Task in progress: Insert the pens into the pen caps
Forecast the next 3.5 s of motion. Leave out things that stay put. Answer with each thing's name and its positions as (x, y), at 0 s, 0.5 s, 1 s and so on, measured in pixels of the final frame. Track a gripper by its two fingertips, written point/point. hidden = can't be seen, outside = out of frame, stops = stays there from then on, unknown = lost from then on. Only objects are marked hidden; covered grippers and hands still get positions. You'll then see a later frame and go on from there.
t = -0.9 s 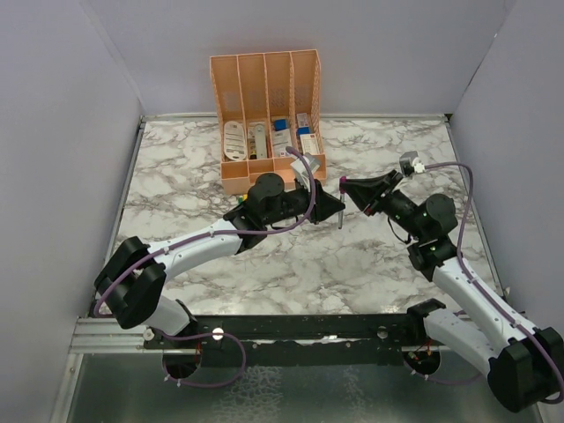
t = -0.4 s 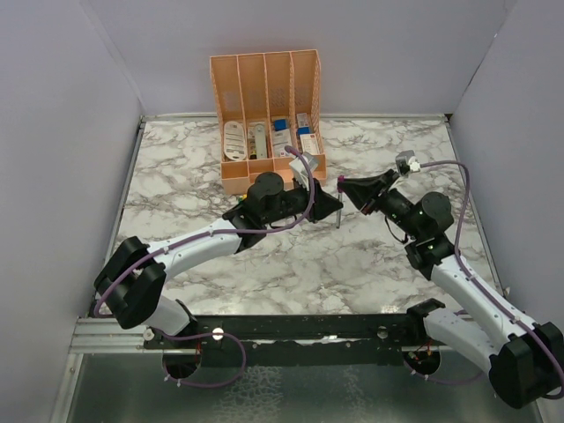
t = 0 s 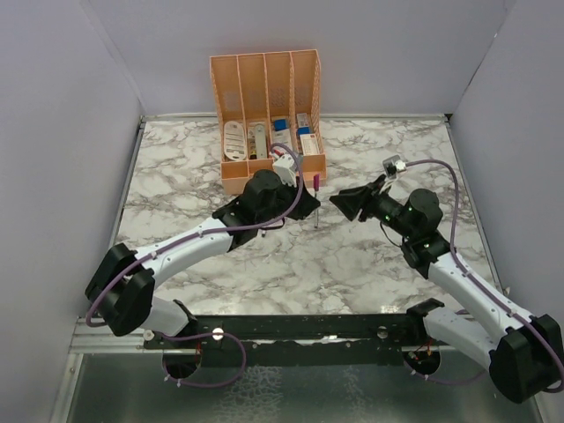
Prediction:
white marker pen: (316, 204) (291, 230) (279, 220) (279, 218) stops
magenta pen cap: (316, 182) hidden hidden hidden hidden (282, 198) stops
robot's left gripper: (317, 201)/(318, 202) (290, 224)/(292, 225) (278, 217)/(280, 217) (276, 211)/(284, 211) (280, 203)/(290, 203) (231, 186)/(260, 180) (169, 205)/(197, 189) (167, 216)/(195, 201)
robot's right gripper: (332, 196)/(340, 191) (336, 193)/(345, 189) (342, 197)/(352, 196) (342, 200)/(352, 199) (343, 200)/(354, 199) (364, 193)/(379, 196) (395, 191)/(409, 199) (399, 189)/(413, 197)

